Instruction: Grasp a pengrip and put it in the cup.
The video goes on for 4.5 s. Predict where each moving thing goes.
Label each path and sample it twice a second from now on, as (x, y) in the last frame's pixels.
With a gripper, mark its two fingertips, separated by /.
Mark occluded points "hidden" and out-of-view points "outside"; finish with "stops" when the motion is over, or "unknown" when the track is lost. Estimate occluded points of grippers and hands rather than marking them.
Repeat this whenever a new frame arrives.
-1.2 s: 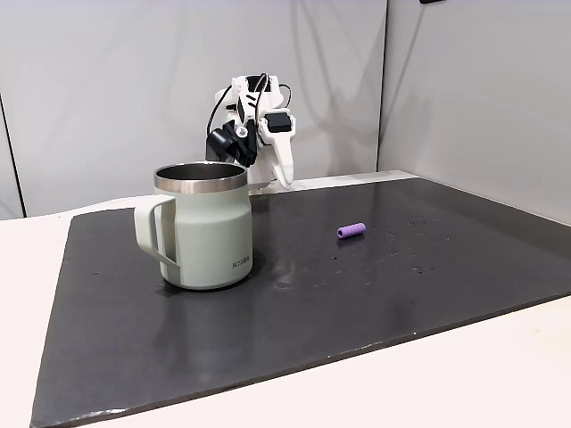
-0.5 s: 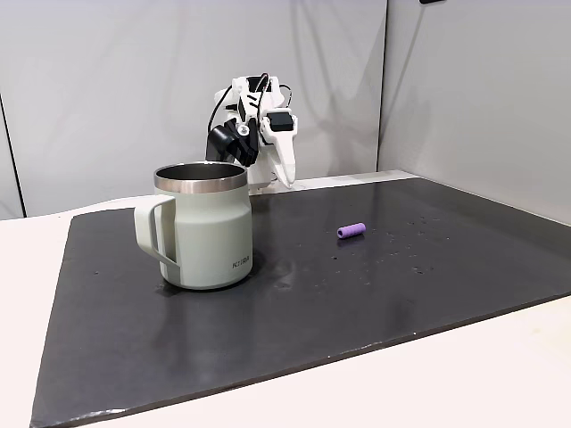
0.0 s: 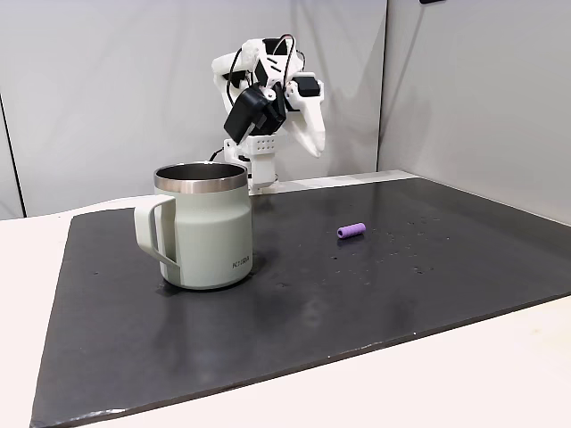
purple pen grip: (352, 231) (352, 231) (352, 231) (352, 231) (350, 221) (348, 196) (298, 126) (232, 103) (202, 119) hidden
white robot gripper: (322, 151)/(317, 156) (339, 171)/(330, 173) (354, 197)/(340, 195) (360, 226)/(342, 218) (357, 228)/(344, 219) (352, 202)/(344, 197) (301, 128)/(297, 128) (232, 106)/(232, 105) (202, 122)/(204, 120) (197, 141)/(199, 134)

